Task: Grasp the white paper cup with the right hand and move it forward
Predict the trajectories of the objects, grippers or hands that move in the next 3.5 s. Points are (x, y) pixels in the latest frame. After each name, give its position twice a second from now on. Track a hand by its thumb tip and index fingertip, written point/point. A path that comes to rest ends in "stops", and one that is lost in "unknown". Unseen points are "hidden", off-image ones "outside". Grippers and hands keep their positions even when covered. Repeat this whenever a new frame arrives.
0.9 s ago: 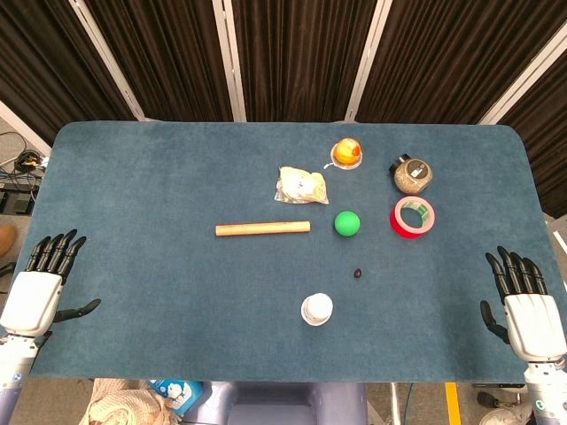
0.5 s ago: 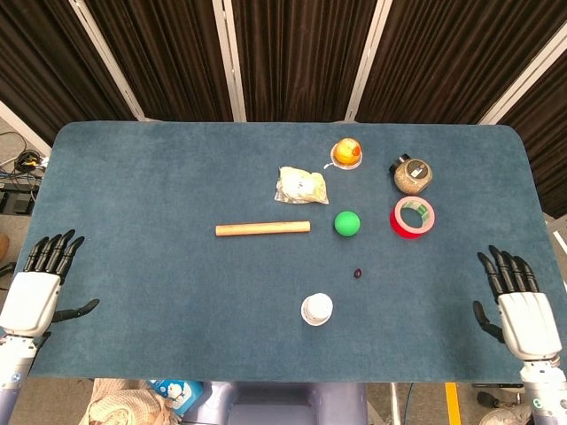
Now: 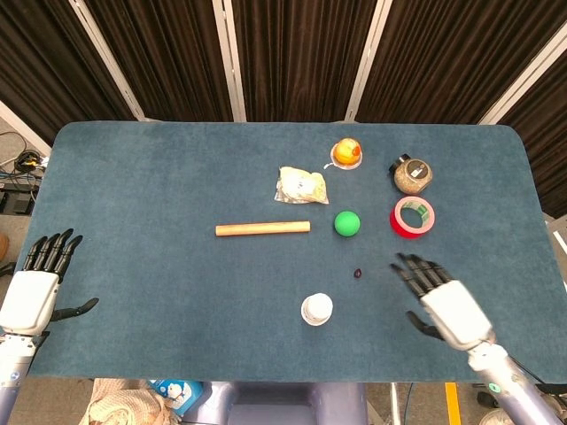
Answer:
white paper cup: (316, 309) (316, 309) (316, 309) (317, 310) (324, 311) (335, 289) (352, 275) (358, 273)
right robot hand: (408, 313)/(391, 265) (358, 337)/(326, 297) (339, 335)/(307, 297) (332, 331)/(304, 296) (332, 321)/(315, 298) (342, 301)/(327, 277) (360, 287)/(347, 263) (370, 286)/(352, 251)

